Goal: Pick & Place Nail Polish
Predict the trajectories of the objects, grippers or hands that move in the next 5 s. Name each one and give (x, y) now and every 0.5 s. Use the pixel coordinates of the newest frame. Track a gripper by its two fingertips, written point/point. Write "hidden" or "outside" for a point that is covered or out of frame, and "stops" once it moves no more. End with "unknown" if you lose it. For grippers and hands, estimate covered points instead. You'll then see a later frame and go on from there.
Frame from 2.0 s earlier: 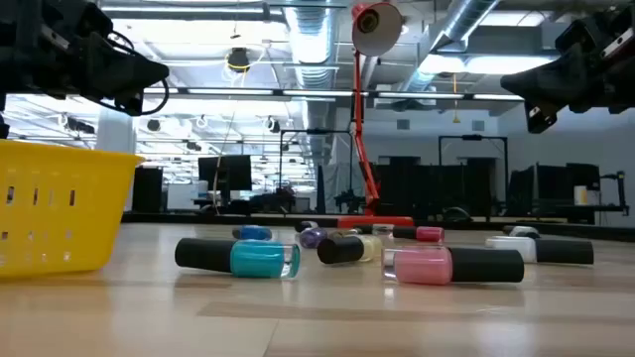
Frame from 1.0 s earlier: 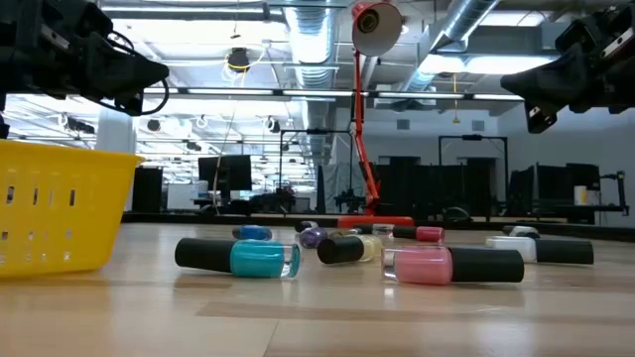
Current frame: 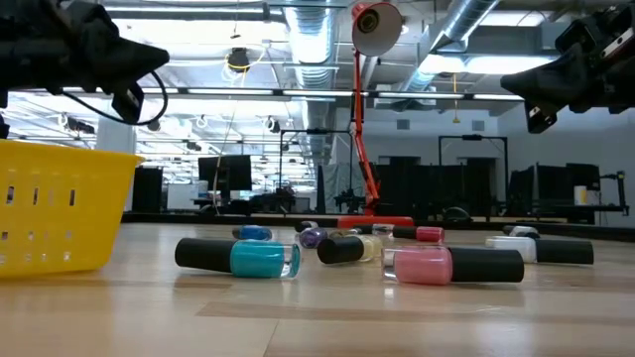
pale lilac nail polish bottle: (307, 228) (307, 228) (307, 228) (307, 228) (301, 228) (282, 201) (259, 131) (236, 62) (194, 42) (122, 97) (51, 152)
robot's left gripper: (167, 57)/(167, 57) (183, 5)/(183, 5) (295, 45)/(298, 39) (299, 137)/(319, 131) (301, 201)/(322, 201) (300, 232)/(320, 233) (307, 234)/(312, 234) (338, 113)/(341, 110) outside (16, 55)/outside outside

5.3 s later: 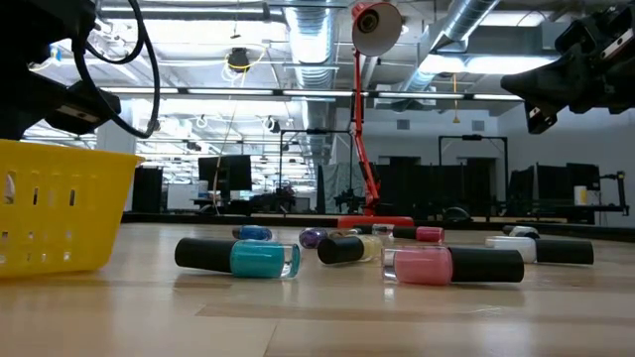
pale lilac nail polish bottle: (8, 184) (8, 183) (2, 241) stops
blue nail polish bottle: (253, 233) (253, 233) (253, 233) (253, 233) (253, 233) (253, 233) (257, 233) (268, 169) (174, 77) (36, 45) (12, 184)
robot's left gripper: outside outside (55, 133)/outside (247, 85)/(228, 75) (262, 180)/(242, 178) (255, 239)/(233, 240) (250, 246)/(243, 247) (263, 210)/(257, 210) (211, 20)/(202, 15) (18, 49)/outside outside

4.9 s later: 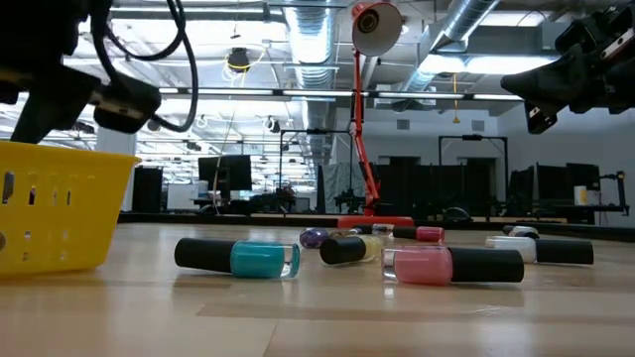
blue nail polish bottle: (12, 184) (12, 183) (19, 189) (46, 245) stops
robot's left gripper: outside outside (21, 205)/outside (56, 181)/outside (223, 19)/outside (275, 63)/(260, 38) (275, 128)/(251, 104) (252, 187)/(221, 167) (265, 216)/(239, 206) (264, 216)/(239, 207) (238, 245)/(204, 241)

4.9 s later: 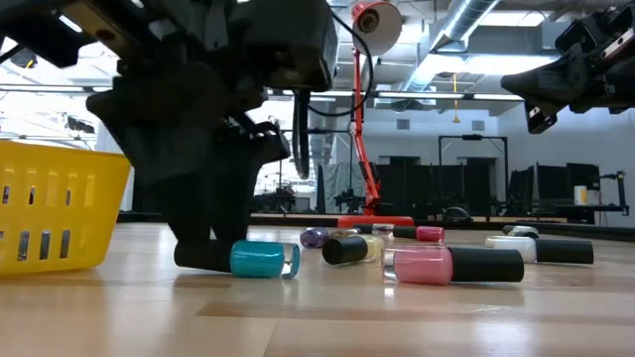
teal nail polish bottle: (237, 258) (237, 258) (245, 257) (205, 145) (165, 33) hidden hidden hidden (20, 243) stops
robot's left gripper: (230, 246)/(197, 242) (221, 267)/(190, 265) (217, 267)/(207, 266) (264, 184)/(258, 179) (144, 46)/(137, 38) outside (13, 176)/outside (44, 184)/(23, 183) (24, 211)/outside (11, 218)/outside (110, 99)/(78, 90)

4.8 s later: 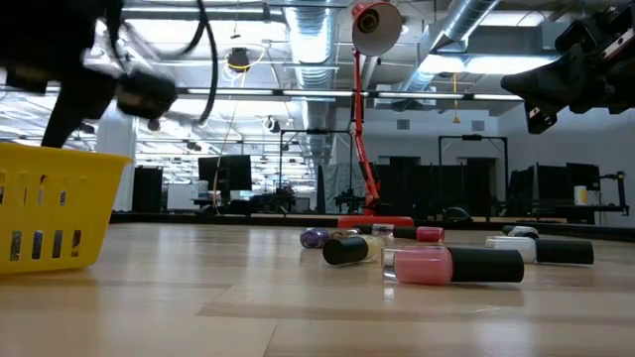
clear pinkish nail polish bottle: (373, 230) (373, 230) (373, 230) (373, 230) (373, 230) (373, 230) (374, 229) hidden hidden hidden (24, 79)
robot's left gripper: (36, 181)/outside (258, 8)/outside (330, 85)/(343, 75) (358, 161)/(367, 158) (363, 207)/(372, 207) (365, 226)/(374, 226) (373, 233)/(380, 234) (373, 235)/(375, 236) (373, 198)/(375, 197) (283, 35)/(281, 29) (59, 50)/(40, 39)

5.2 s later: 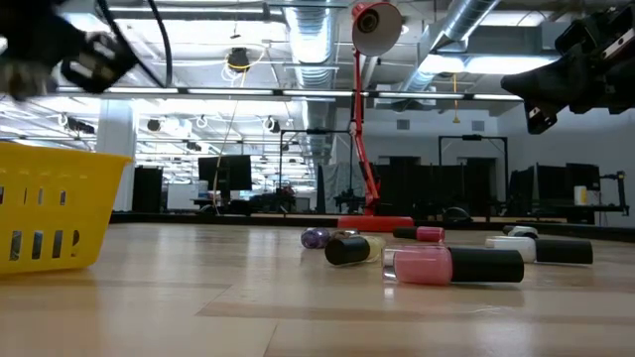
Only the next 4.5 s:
blue nail polish bottle: (46, 244) (46, 244) (83, 242) stops
clear pinkish nail polish bottle: (24, 79) (14, 186) (52, 188) (75, 241) stops
purple nail polish bottle: (315, 238) (315, 238) (315, 238) (315, 238) (315, 238) (315, 238) (315, 238) (315, 238) (303, 237) (288, 236)
yellow plastic basket: (51, 208) (51, 208) (75, 209) stops
robot's left gripper: (20, 97)/outside (17, 194)/outside (55, 208)/(35, 206) (77, 194)/(25, 187) (217, 51)/(197, 33) (314, 113)/(312, 102) (335, 170)/(341, 169) (339, 191)/(348, 190) (346, 223)/(357, 228) (330, 236)/(340, 243)

